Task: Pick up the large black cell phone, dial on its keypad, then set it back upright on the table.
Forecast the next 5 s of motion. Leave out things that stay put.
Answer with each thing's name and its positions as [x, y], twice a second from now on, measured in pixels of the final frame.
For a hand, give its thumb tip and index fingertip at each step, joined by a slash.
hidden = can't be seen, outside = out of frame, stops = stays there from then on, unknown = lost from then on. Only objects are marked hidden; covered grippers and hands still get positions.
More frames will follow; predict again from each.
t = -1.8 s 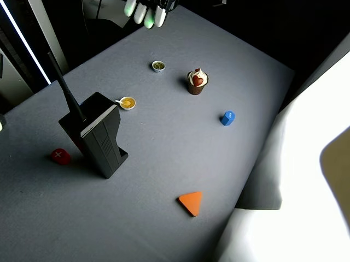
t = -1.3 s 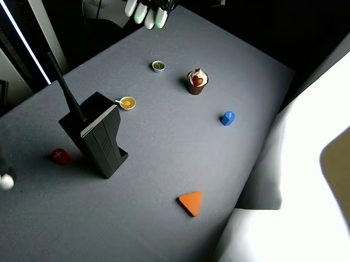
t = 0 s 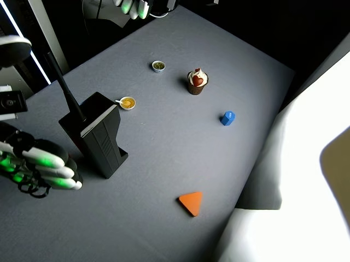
large black cell phone: [96, 132] [96, 132] [96, 132] [96, 132] [96, 132] [96, 132] [98, 130] [101, 127] [99, 113] [91, 83] [82, 54]
left robot hand: [28, 47]/[65, 160] [37, 59]/[79, 158] [47, 72]/[92, 160] [59, 88]/[101, 173] [71, 99]/[111, 178] [81, 97]/[120, 169] [87, 95]/[123, 143] [91, 96]/[121, 115] [84, 79]/[119, 96] [64, 44]/[111, 51] [44, 11]/[101, 11]
right robot hand: [135, 0]/[117, 5] [135, 0]/[118, 5] [136, 0]/[118, 5] [135, 0]/[117, 3] [135, 0]/[118, 3] [136, 0]/[118, 3] [136, 0]/[118, 1] [136, 0]/[118, 0] [136, 0]/[118, 0] [143, 3]/[124, 4] [147, 13]/[125, 5]

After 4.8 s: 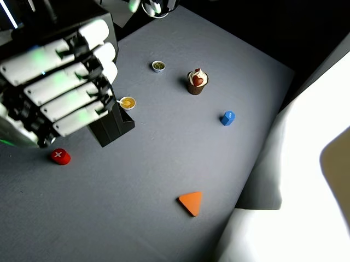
large black cell phone: [86, 64] [79, 41] [82, 33] [83, 26] [82, 23] [80, 22] [80, 21] [83, 20] [76, 13] [76, 31] [80, 57]
left robot hand: [49, 23]/[104, 22] [39, 0]/[98, 0] [44, 0]/[98, 0] [46, 0]/[97, 0] [45, 0]/[96, 0] [44, 0]/[94, 0] [43, 0]/[94, 0] [44, 0]/[96, 0] [38, 0]/[89, 0] [36, 0]/[93, 0] [43, 19]/[100, 22]
right robot hand: [153, 8]/[133, 10] [145, 19]/[119, 3] [160, 26]/[127, 21] [169, 40]/[135, 36] [159, 40]/[118, 28] [174, 40]/[142, 28] [182, 38]/[156, 26] [169, 35]/[137, 18] [142, 29]/[102, 9] [152, 26]/[115, 8] [152, 30]/[121, 18]

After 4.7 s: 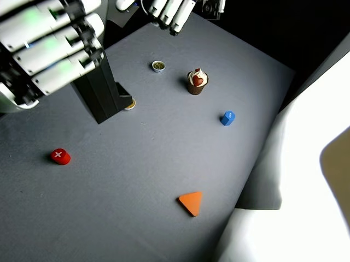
large black cell phone: [77, 39] [83, 70] [89, 99] [97, 115] [103, 123] [105, 127] [106, 130] [107, 132] [106, 131] stops
left robot hand: [36, 0]/[94, 0] [48, 31]/[103, 37] [60, 60]/[111, 72] [79, 80]/[118, 97] [91, 90]/[124, 108] [95, 97]/[126, 114] [98, 102]/[127, 120] [100, 105]/[128, 123] [99, 104]/[127, 122] [95, 101]/[126, 124] [80, 89]/[125, 138]
right robot hand: [156, 25]/[121, 8] [149, 33]/[121, 25] [145, 38]/[120, 36] [149, 50]/[121, 42] [148, 57]/[121, 46] [143, 56]/[119, 46] [139, 55]/[115, 46] [136, 54]/[112, 45] [132, 53]/[108, 43] stops

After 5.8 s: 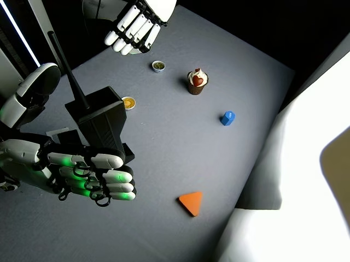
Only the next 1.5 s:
left robot hand: [56, 69]/[123, 160] [51, 67]/[119, 160] [8, 28]/[76, 143] [0, 8]/[45, 70]

